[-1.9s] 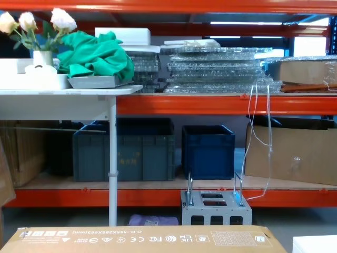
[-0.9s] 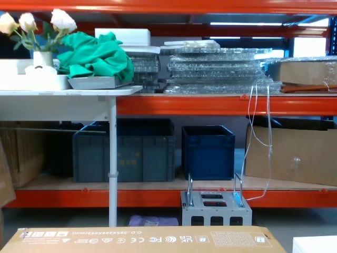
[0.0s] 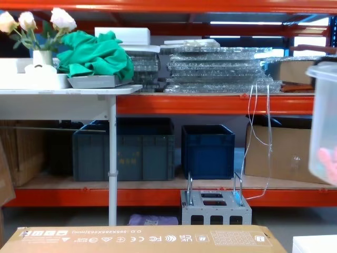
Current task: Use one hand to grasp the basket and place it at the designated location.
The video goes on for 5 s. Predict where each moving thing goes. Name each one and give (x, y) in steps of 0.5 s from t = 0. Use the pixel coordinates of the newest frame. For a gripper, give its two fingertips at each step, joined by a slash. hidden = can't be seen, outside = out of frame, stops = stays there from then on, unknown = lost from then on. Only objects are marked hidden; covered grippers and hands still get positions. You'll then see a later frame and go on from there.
clear plastic basket with brown handle: (325, 120) (302, 145) (280, 165) (258, 184) (237, 204) (216, 224) (216, 231) (216, 237) (217, 241) stops
black two-finger gripper: outside outside outside (314, 133)/(320, 143) (283, 185)/(288, 197) (252, 237)/(256, 251) (248, 244)/(252, 252) (245, 250)/(249, 252) (239, 252)/(247, 252) (238, 237)/(251, 247) (246, 198)/(259, 231)

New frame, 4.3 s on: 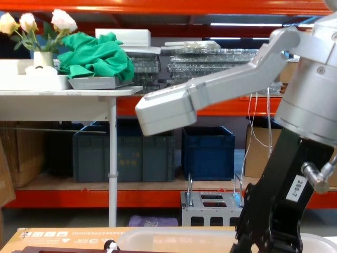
black two-finger gripper: (234, 252)/(247, 252) (243, 213)/(255, 237) (252, 174)/(263, 221) (266, 155)/(280, 192) (267, 151)/(281, 187) (253, 183)/(264, 231) (245, 221)/(254, 252) (244, 243)/(253, 252) (245, 249)/(252, 252) (246, 252)/(252, 252) (249, 252)/(254, 252)

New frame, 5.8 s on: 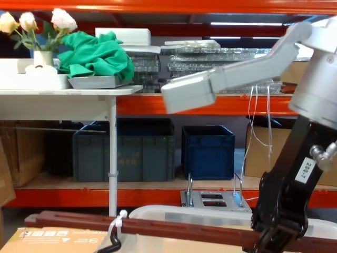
clear plastic basket with brown handle: (219, 233) (238, 213) (257, 194) (280, 178) (301, 166) (320, 155) hidden hidden hidden hidden hidden
black two-finger gripper: (253, 250)/(257, 252) (279, 201)/(280, 207) (307, 156)/(306, 163) (336, 129)/(335, 135) outside outside outside outside outside outside outside

